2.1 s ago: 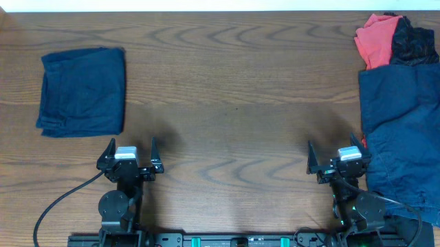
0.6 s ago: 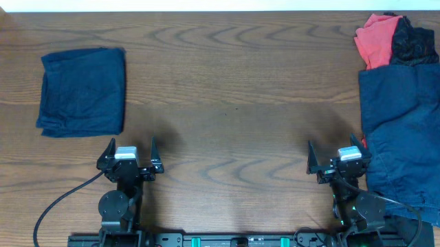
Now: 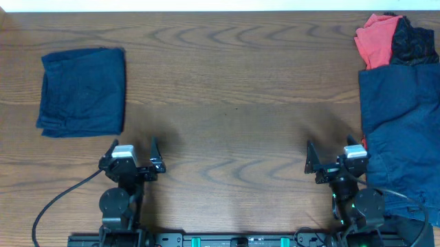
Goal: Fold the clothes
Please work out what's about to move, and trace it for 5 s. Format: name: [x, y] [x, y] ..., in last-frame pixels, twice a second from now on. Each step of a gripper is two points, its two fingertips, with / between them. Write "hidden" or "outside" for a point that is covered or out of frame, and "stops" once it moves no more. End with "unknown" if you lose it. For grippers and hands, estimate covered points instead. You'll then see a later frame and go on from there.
navy blue shorts: [405, 140] [405, 140] [405, 140] [405, 140] [404, 139] [403, 136] [374, 132] [321, 115] [310, 111] stops
robot's left gripper: [121, 142]/[156, 140] [127, 149]/[161, 145] [124, 146]/[160, 141] [125, 146]/[160, 141] [125, 146]/[160, 141] [125, 144]/[160, 139] [125, 143]/[160, 138] [125, 143]/[160, 138] [127, 134]/[161, 125] [169, 131]/[195, 120] [206, 123]/[228, 113]
robot's right gripper: [309, 142]/[345, 138] [329, 140]/[368, 144] [341, 128]/[379, 136] [364, 149]/[392, 161] [379, 155]/[379, 155] [394, 125]/[394, 125] [312, 97]/[312, 97] [212, 79]/[230, 73] [279, 86]/[315, 88] [341, 106]/[379, 120] [345, 110]/[382, 124]

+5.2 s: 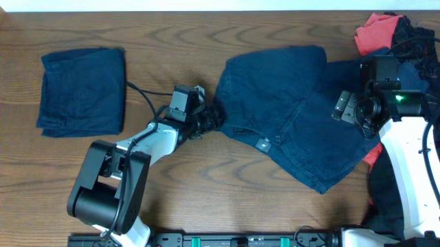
navy blue shorts: [310, 111] [270, 113] [221, 111] [198, 110] [198, 110] [198, 111] [199, 112] [199, 114] [199, 115] [198, 114] [213, 104]
robot's left gripper: [213, 123]/[223, 118] [172, 113]/[173, 113] [135, 131]/[158, 108] [151, 189]/[178, 168] [164, 193]/[184, 170] [171, 180]/[178, 169] [172, 177]/[173, 176] [169, 180]/[169, 180] [168, 181]/[168, 180] [168, 181]/[168, 180] [156, 138]/[157, 138]
robot's right gripper: [345, 110]/[382, 125] [351, 112]/[388, 128] [341, 114]/[378, 127] [311, 135]/[343, 145] [298, 140]/[324, 150] [297, 140]/[324, 151] [296, 138]/[322, 149] [296, 141]/[314, 151] [290, 143]/[302, 150] [298, 146]/[298, 146] [324, 94]/[324, 94]

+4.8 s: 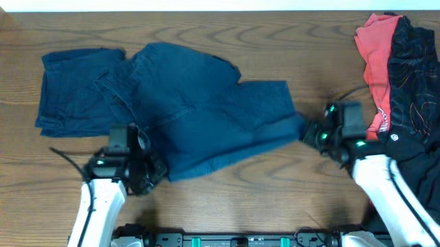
navy blue shorts: [195, 111] [239, 94] [228, 99] [235, 61] [256, 35] [262, 64] [253, 116] [250, 132] [249, 139] [249, 139] [248, 134]
robot's left gripper: [165, 171]/[165, 170] [138, 104]/[138, 104] [128, 77]/[129, 77] [165, 4]/[166, 4] outside [188, 101]/[189, 101] [186, 166]/[187, 166] [172, 168]/[173, 168] [171, 166]/[172, 166] [172, 164]/[172, 164] [175, 160]/[175, 159]
robot's right gripper: [305, 127]/[305, 127] [363, 62]/[363, 62] [400, 42]/[400, 42] outside outside [377, 100]/[377, 100] [411, 123]/[411, 123] [389, 107]/[391, 108] [317, 148]/[332, 152] [303, 172]/[315, 175] [306, 147]/[306, 147]

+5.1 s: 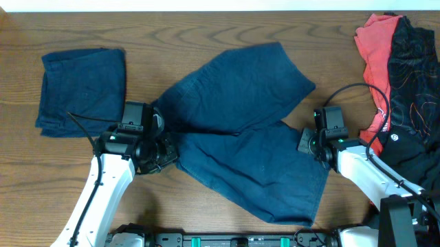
navy blue shorts: [248, 132] [249, 132] [249, 132] [249, 132] [249, 132] [249, 132] [249, 132] [249, 131] [249, 130] [245, 126] [237, 113]
robot's right gripper: [307, 139]/[307, 139] [306, 155]/[320, 159] [286, 205]/[305, 205] [283, 226]/[302, 224] [287, 226]/[306, 223] [290, 233]/[309, 229] [291, 232]/[308, 230] [302, 230]/[302, 230] [301, 227]/[301, 227] [297, 201]/[297, 201] [310, 111]/[310, 111]

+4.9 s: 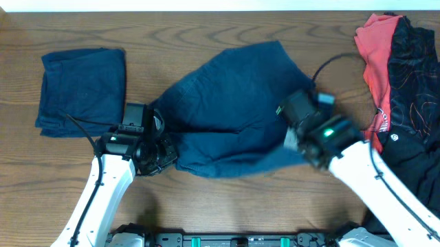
navy blue shorts: [237, 115] [234, 106] [230, 97] [227, 89] [227, 89] [226, 88] [226, 88] [238, 94] [255, 107] [269, 123] [269, 123]
robot's left gripper: [174, 158]/[175, 158] [181, 146]/[181, 145] [171, 119]/[172, 118] [166, 106]/[167, 103] [139, 105]/[147, 84] [144, 117]/[159, 101] [159, 121]/[168, 112] [170, 126]/[171, 125] [204, 149]/[205, 148] [177, 116]/[203, 107] [183, 112]/[205, 105]
robot's right gripper: [306, 135]/[306, 135] [308, 51]/[308, 51] [299, 34]/[299, 34] [290, 32]/[290, 32] [279, 41]/[312, 40] [295, 89]/[327, 91] [277, 91]/[305, 94] [300, 106]/[300, 106] [339, 124]/[340, 124] [334, 122]/[347, 127] [334, 122]/[347, 127]

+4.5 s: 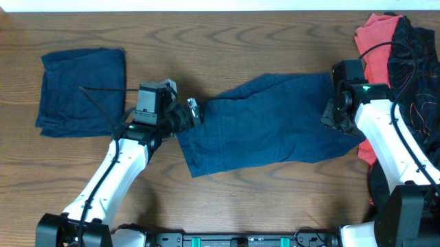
navy blue shorts: [269, 123] [269, 123] [269, 123] [270, 125] [247, 135] [242, 140] [240, 142] stops
robot's left gripper: [177, 116]/[203, 107] [183, 112]/[205, 105] [195, 109]/[202, 106] [194, 113]/[194, 113] [171, 149]/[171, 148] [166, 163]/[167, 162] [167, 168]/[167, 167] stops
robot's right gripper: [334, 122]/[347, 127] [334, 122]/[347, 127] [333, 122]/[345, 127] [333, 122]/[345, 127] [333, 122]/[345, 126] [330, 117]/[342, 122] [315, 98]/[325, 100] [333, 94]/[342, 97] [330, 112]/[337, 116] [310, 106]/[318, 111] [307, 110]/[317, 115]

